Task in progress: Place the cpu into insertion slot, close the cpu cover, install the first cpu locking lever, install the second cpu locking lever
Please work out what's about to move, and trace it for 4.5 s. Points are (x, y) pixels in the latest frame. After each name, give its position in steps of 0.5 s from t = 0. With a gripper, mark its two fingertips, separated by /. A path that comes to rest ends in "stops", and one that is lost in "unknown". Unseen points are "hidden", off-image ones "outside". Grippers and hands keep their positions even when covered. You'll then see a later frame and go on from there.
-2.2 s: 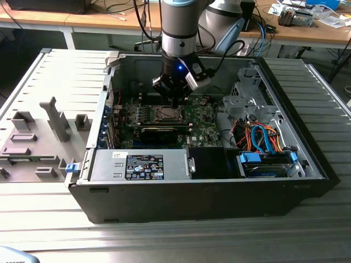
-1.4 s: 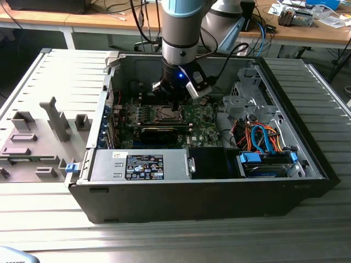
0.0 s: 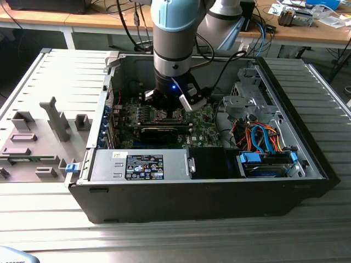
metal cpu locking lever: (174, 115) (171, 117) (171, 117) (170, 118) (169, 119) (168, 119) stops
gripper: (168, 117)/(168, 117) (166, 117)/(165, 117) (165, 117)/(165, 117) (164, 118)/(164, 118) (162, 119)/(161, 119) (160, 119)/(159, 119) (157, 121)/(157, 121) (156, 122)/(155, 122) stops

